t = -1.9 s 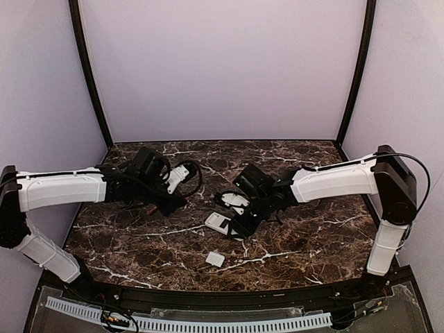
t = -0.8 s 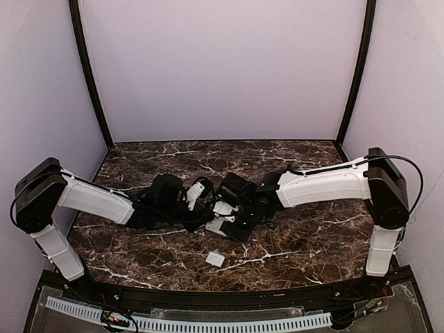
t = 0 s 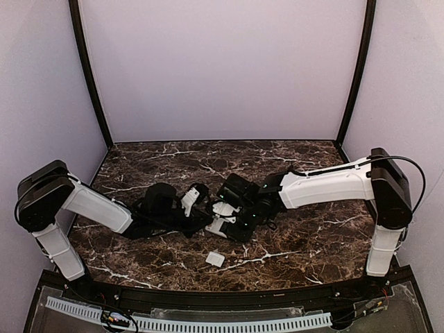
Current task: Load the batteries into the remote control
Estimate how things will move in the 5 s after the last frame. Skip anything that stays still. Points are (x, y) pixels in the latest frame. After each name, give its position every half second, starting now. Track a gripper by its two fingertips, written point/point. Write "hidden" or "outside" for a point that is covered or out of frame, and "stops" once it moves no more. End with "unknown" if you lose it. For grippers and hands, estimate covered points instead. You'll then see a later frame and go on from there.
white remote control: (226, 229) (226, 229) (226, 230) (226, 230) (226, 230) (226, 230) (226, 231) (227, 234) (230, 241) (225, 245) (225, 246)
orange battery: hidden hidden hidden hidden hidden hidden hidden (210, 232) (212, 240) (207, 243) (207, 245)
robot's left gripper: (211, 219)/(213, 221) (211, 220)/(213, 222) (211, 220)/(213, 222) (209, 221)/(212, 225) (208, 221)/(213, 227) (207, 220)/(214, 227) (207, 216)/(216, 224) (198, 207)/(206, 215) (193, 224)/(195, 236) (198, 228)/(199, 239) (205, 229)/(205, 236)
robot's right gripper: (230, 238)/(238, 224) (230, 239)/(237, 224) (231, 239)/(237, 224) (232, 238)/(239, 222) (233, 238)/(239, 222) (233, 238)/(238, 222) (232, 239)/(238, 223) (232, 242)/(237, 225) (237, 248)/(239, 232) (232, 252)/(234, 235) (232, 253)/(233, 236)

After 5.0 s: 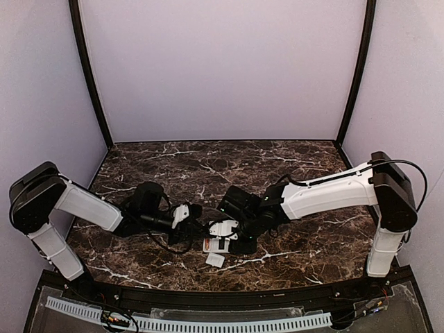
white remote control: (225, 246) (225, 246) (225, 246) (226, 247) (232, 251) (227, 241) (227, 234) (228, 232) (228, 234) stops
orange battery: (207, 245) (206, 245) (206, 246) (208, 246) (214, 250) (209, 238) (210, 229) (213, 225) (214, 228) stops
robot's left gripper: (205, 230)/(205, 236) (208, 233)/(208, 239) (209, 236)/(209, 239) (209, 238)/(209, 240) (210, 240)/(210, 243) (199, 222)/(200, 234) (163, 165)/(186, 183) (149, 194)/(170, 202) (140, 209)/(158, 215) (149, 210)/(157, 212) (159, 212)/(161, 213)
robot's right gripper: (232, 253)/(233, 236) (232, 253)/(233, 236) (232, 253)/(233, 236) (233, 253)/(234, 237) (241, 257)/(242, 241) (235, 249)/(238, 233) (234, 243)/(238, 228) (235, 241)/(241, 227) (234, 244)/(240, 231) stops

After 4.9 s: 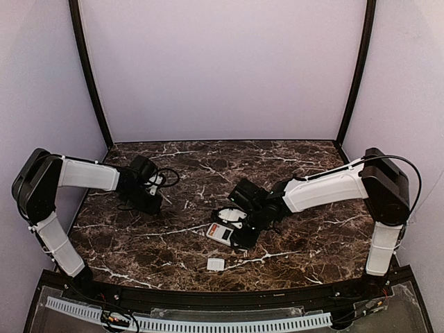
orange battery: hidden (188, 210) (208, 221) (215, 224) (216, 225) (216, 225) (216, 228) (215, 232) (215, 237) stops
robot's left gripper: (157, 211)/(160, 212) (186, 212)/(188, 213) (207, 229)/(209, 230) (213, 229)/(215, 230) (214, 228)/(216, 228) (212, 228)/(216, 230) (208, 223)/(216, 226) (193, 221)/(198, 232) (205, 234)/(206, 243) (210, 236)/(210, 243) (213, 236)/(212, 243)

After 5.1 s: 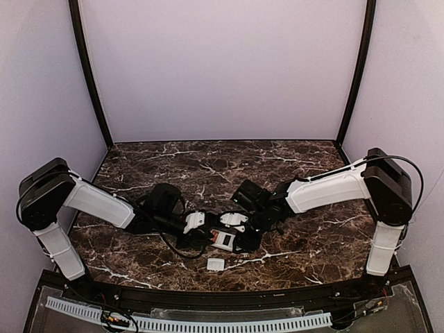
robot's left gripper: (213, 237)/(213, 244) (215, 239)/(214, 242) (216, 239)/(216, 241) (218, 238)/(218, 241) (217, 235)/(217, 239) (215, 233)/(214, 239) (215, 235)/(215, 243) (202, 207)/(207, 225) (183, 200)/(197, 218) (200, 218)/(207, 223) (212, 229)/(215, 231)
robot's right gripper: (235, 251)/(239, 238) (235, 252)/(239, 238) (236, 251)/(240, 238) (236, 251)/(240, 238) (236, 251)/(240, 238) (236, 251)/(240, 238) (236, 251)/(240, 238) (237, 251)/(241, 237) (232, 248)/(240, 228) (240, 249)/(248, 231) (241, 253)/(249, 235)

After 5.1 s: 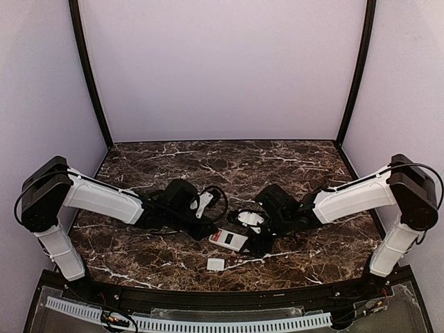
white battery cover: (216, 264) (216, 264) (216, 264) (216, 264) (216, 264) (216, 264) (216, 264) (216, 264) (217, 253) (219, 227) (217, 197)
robot's left gripper: (215, 229)/(217, 231) (216, 232)/(218, 233) (219, 230)/(220, 231) (220, 231)/(221, 232) (209, 211)/(225, 223) (186, 199)/(203, 219) (211, 250)/(213, 263) (214, 257)/(215, 264) (219, 260)/(219, 261) (220, 210)/(220, 211) (211, 190)/(211, 191)
robot's right gripper: (241, 252)/(248, 234) (240, 252)/(246, 236) (241, 252)/(247, 238) (241, 252)/(246, 238) (239, 250)/(247, 232) (236, 222)/(251, 197) (240, 195)/(258, 172) (252, 198)/(270, 178) (252, 200)/(270, 180) (249, 207)/(258, 193) (229, 206)/(233, 194)

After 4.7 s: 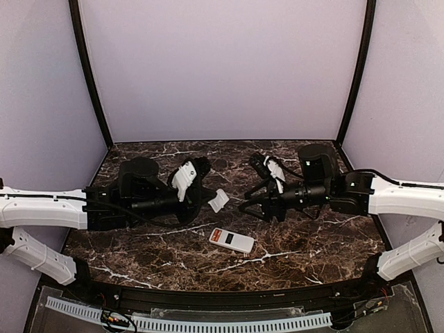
white remote control: (231, 240) (231, 240) (231, 240) (231, 240) (231, 240) (230, 239) (228, 236) (226, 234) (221, 234) stops
white battery cover: (219, 200) (215, 194) (215, 194) (233, 187) (261, 177) (262, 182) (261, 185) (260, 188) (253, 194) (241, 202) (231, 208)
orange battery: (215, 234) (215, 234) (215, 234) (215, 234) (215, 234) hidden hidden hidden hidden (204, 234) (204, 234)
orange battery: (218, 235) (218, 235) (218, 235) (218, 235) (218, 235) hidden hidden hidden hidden (207, 234) (207, 234)
robot's left gripper: (215, 193)/(215, 194) (211, 188)/(211, 188) (211, 189)/(211, 189) (191, 181)/(211, 208) (216, 228)/(219, 259) (237, 230)/(234, 258) (235, 228)/(235, 249) (229, 227)/(230, 242) (222, 213)/(226, 238) (215, 183)/(219, 206) (225, 199)/(226, 213)
robot's right gripper: (239, 208)/(245, 196) (222, 205)/(226, 194) (221, 192)/(222, 192) (240, 182)/(241, 181) (267, 176)/(268, 175) (270, 181)/(270, 180) (269, 182)/(270, 182) (266, 186)/(267, 186) (261, 191)/(262, 191) (247, 202)/(248, 201) (236, 206)/(236, 204)

